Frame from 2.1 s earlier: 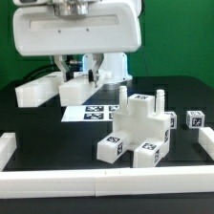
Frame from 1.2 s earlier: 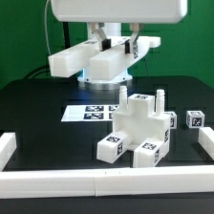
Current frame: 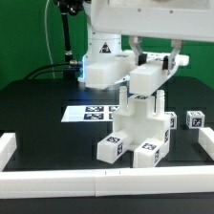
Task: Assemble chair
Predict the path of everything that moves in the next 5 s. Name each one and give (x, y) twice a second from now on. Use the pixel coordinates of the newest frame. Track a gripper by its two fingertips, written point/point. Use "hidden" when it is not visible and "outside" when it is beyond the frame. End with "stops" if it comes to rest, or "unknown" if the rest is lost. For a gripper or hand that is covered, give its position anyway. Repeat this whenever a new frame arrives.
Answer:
white chair backrest with rear legs: (137, 69) (142, 74) (142, 77) (146, 79) (146, 80) (142, 80) (142, 80) (143, 84) (142, 93) (140, 99) (139, 101)
white chair seat with front legs: (137, 131) (137, 131) (137, 131) (137, 131) (137, 131) (137, 131) (137, 131) (138, 131) (137, 131) (135, 131) (132, 131)
gripper: (143, 65)/(161, 67) (153, 70)/(170, 72) (150, 71)/(167, 73) (154, 74)/(171, 75) (155, 75)/(173, 77) (155, 75)/(173, 77) (146, 74)/(162, 75) (152, 80)/(168, 81) (150, 89)/(167, 90) (149, 99)/(165, 101) (149, 99)/(165, 101)

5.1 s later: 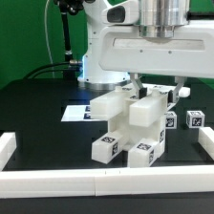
gripper: (149, 99)/(165, 101) (138, 98)/(176, 102) (138, 98)/(176, 102) (150, 74)/(190, 77) (167, 58)/(208, 58) (177, 61)/outside (181, 58)/outside (190, 76)/outside (192, 79)/outside (189, 98)/outside (185, 108)/(212, 115)

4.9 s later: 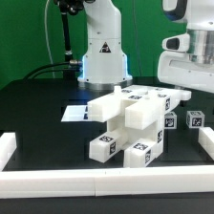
white cube nut with markers: (195, 119) (195, 119) (196, 119) (196, 119) (211, 87) (206, 72) (196, 62) (178, 55) (174, 56) (162, 57) (157, 66)
gripper: (185, 107)/(212, 114) (185, 112)/(212, 119) (189, 115)/(206, 120) (189, 115)/(206, 120) (205, 86)/outside (193, 60)/(212, 60) (189, 55)/(211, 55) (166, 54)/(189, 53) (165, 55)/(188, 54) (150, 58)/(174, 57) (145, 65)/(170, 64)

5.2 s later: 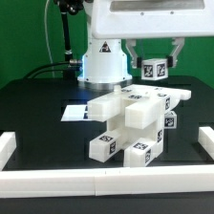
white cube nut with markers: (154, 69) (154, 78) (155, 81) (153, 85) (152, 87) stops
gripper: (143, 67)/(168, 66) (140, 79)/(164, 80) (143, 78)/(166, 78) (140, 84)/(163, 85) (139, 85)/(163, 85) (132, 85)/(170, 85) (132, 85)/(170, 85) (132, 84)/(170, 85) (135, 82)/(173, 81) (134, 81)/(172, 80) (132, 86)/(169, 84)

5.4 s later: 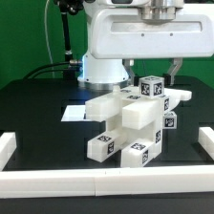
white chair seat with front legs: (128, 132) (128, 132) (126, 133) (125, 134) (125, 134) (125, 134) (125, 134) (123, 134) (122, 135) (121, 135) (120, 135)
white cube nut with markers: (151, 87) (151, 88) (149, 89) (148, 90) (148, 90) (148, 90) (148, 90) (146, 91) (145, 92) (143, 92) (142, 93)
gripper: (138, 85)/(163, 85) (142, 85)/(159, 85) (138, 87)/(155, 88) (136, 86)/(159, 89) (129, 87)/(169, 88) (128, 89)/(165, 87) (129, 90)/(154, 86) (135, 88)/(148, 87) (134, 88)/(150, 88) (135, 88)/(152, 90) (137, 88)/(152, 90)

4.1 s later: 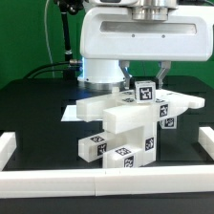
white chair seat with front legs: (121, 135) (120, 135) (119, 135) (118, 135) (118, 135) (118, 135) (118, 135) (118, 135) (116, 134) (113, 134) (113, 134)
white cube nut with markers: (145, 92) (143, 92) (141, 93) (140, 94) (140, 94) (140, 94) (140, 94) (141, 94) (138, 94) (132, 94) (132, 94)
gripper: (134, 88)/(151, 89) (135, 88)/(152, 90) (135, 88)/(150, 90) (134, 88)/(149, 91) (125, 90)/(165, 92) (123, 91)/(162, 91) (123, 93)/(157, 90) (132, 92)/(149, 91) (127, 92)/(145, 93) (128, 92)/(144, 94) (129, 92)/(144, 95)

